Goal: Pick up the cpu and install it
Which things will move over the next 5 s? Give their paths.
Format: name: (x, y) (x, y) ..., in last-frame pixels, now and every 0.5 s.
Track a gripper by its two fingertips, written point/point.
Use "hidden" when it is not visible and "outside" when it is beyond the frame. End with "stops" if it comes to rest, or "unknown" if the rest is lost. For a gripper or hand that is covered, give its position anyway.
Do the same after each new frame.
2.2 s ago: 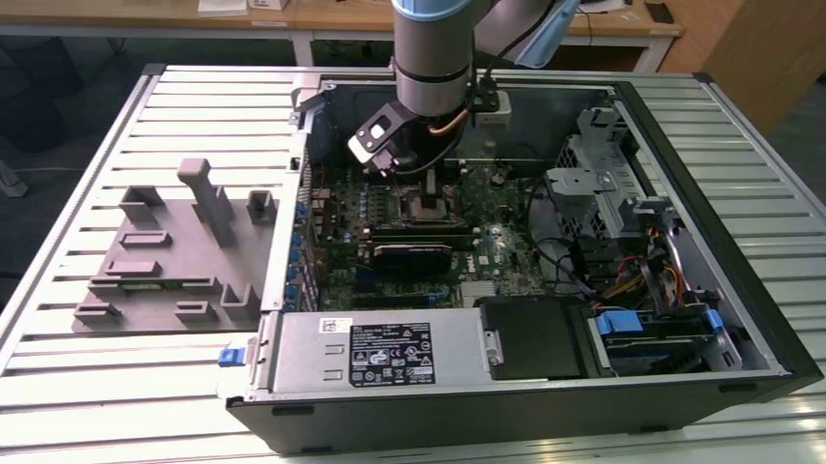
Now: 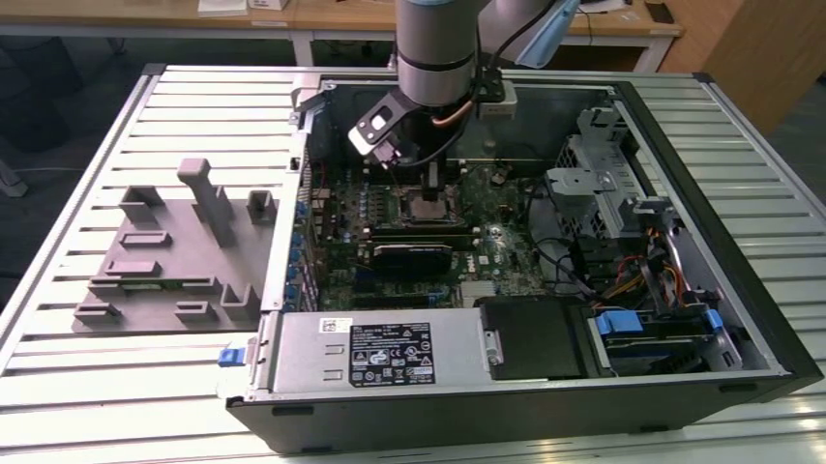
gripper: (430, 198)/(430, 197) (430, 200)/(430, 200) (429, 201)/(429, 201) (429, 202)/(429, 201) (429, 207)/(429, 196) (429, 210)/(429, 192) (428, 211)/(428, 191) (428, 214)/(429, 194) stops

